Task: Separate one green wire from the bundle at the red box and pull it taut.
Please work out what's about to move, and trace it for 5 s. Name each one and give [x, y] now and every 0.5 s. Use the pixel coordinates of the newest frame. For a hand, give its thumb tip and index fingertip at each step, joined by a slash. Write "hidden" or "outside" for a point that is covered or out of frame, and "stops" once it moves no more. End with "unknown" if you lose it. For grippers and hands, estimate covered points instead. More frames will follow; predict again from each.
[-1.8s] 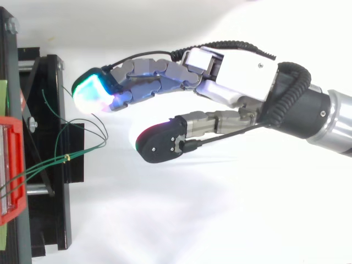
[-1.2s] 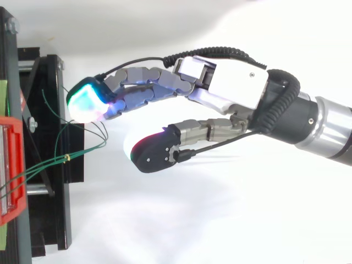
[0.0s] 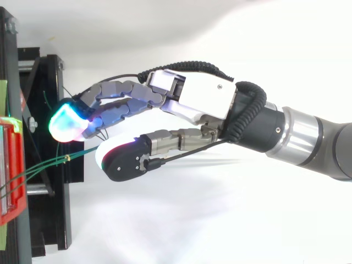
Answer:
green wire bundle: [68, 154] [73, 156] [78, 158] [84, 161] [86, 156] [87, 160] [89, 159] [92, 158] [93, 156] [90, 151] [91, 151]
robot hand: [98, 162]/[59, 140] [93, 171]/[62, 154] [87, 180]/[65, 168] [81, 189]/[68, 182] [79, 179]/[65, 178] [84, 196]/[72, 182] [84, 192]/[74, 181] [84, 188]/[76, 181] [82, 184]/[78, 179] [76, 178]/[75, 173] [76, 171]/[76, 172]

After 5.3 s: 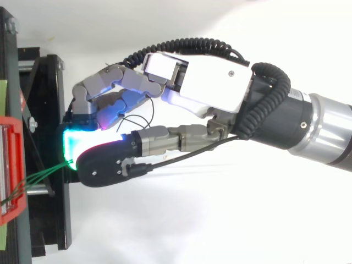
green wire bundle: [91, 151] [89, 157] [87, 162] [86, 167] [87, 171] [89, 173] [90, 177] [91, 177] [93, 175] [96, 175] [100, 175]
robot hand: [76, 166]/[76, 171] [78, 177]/[76, 172] [81, 189]/[75, 172] [81, 197]/[72, 175] [79, 202]/[69, 179] [79, 207]/[69, 184] [78, 213]/[70, 192] [77, 215]/[70, 194] [77, 214]/[69, 192] [81, 212]/[74, 190] [85, 210]/[79, 188]

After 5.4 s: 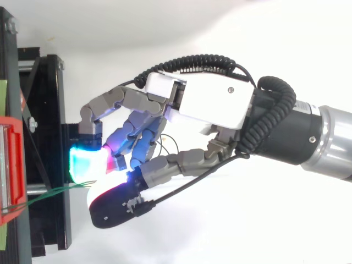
green wire bundle: [103, 175] [101, 176] [101, 176] [97, 173] [96, 169] stops
robot hand: [89, 209]/[83, 186] [91, 215]/[84, 187] [101, 215]/[94, 189] [93, 220]/[81, 190] [82, 197]/[77, 185] [83, 202]/[77, 185] [84, 204]/[77, 185] [81, 197]/[77, 184] [82, 197]/[77, 183] [80, 191]/[77, 184] [80, 192]/[77, 183]

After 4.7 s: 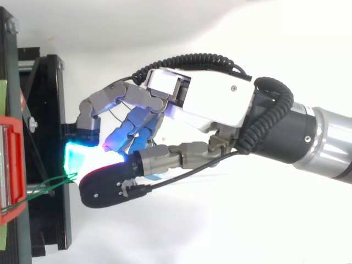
green wire bundle: [96, 168] [96, 168] [96, 167] [97, 169] [97, 167] [100, 163] [102, 163] [101, 163] [101, 163] [103, 164] [105, 164]
robot hand: [79, 189]/[78, 184] [80, 194]/[77, 183] [84, 200]/[77, 183] [90, 211]/[78, 183] [82, 203]/[77, 182] [85, 197]/[81, 177] [86, 195]/[85, 177] [79, 199]/[81, 180] [73, 195]/[79, 183] [74, 190]/[82, 183] [81, 195]/[86, 182]

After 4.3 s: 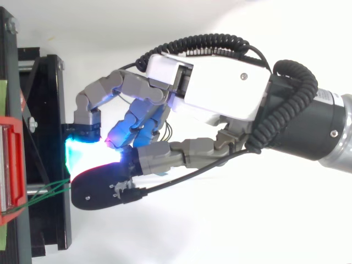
green wire bundle: [102, 164] [104, 164] [106, 164] [107, 166] [107, 167] [106, 168] [106, 167] [106, 169] stops
robot hand: [71, 189]/[80, 183] [78, 193]/[85, 182] [85, 198]/[89, 181] [89, 205]/[88, 184] [92, 216]/[86, 187] [78, 213]/[81, 191] [78, 217]/[80, 190] [77, 216]/[83, 192] [77, 218]/[84, 193] [77, 220]/[84, 194] [74, 216]/[83, 194]

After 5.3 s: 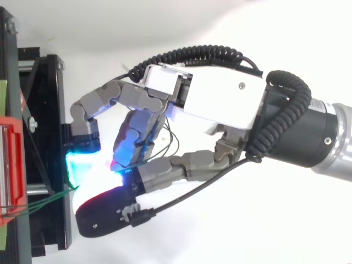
robot hand: [74, 216]/[82, 195] [73, 213]/[79, 193] [73, 211]/[76, 191] [74, 213]/[76, 192] [75, 216]/[76, 192] [77, 221]/[74, 192] [79, 226]/[71, 191] [81, 232]/[69, 190] [67, 224]/[64, 192] [62, 220]/[63, 194] [70, 221]/[71, 195]

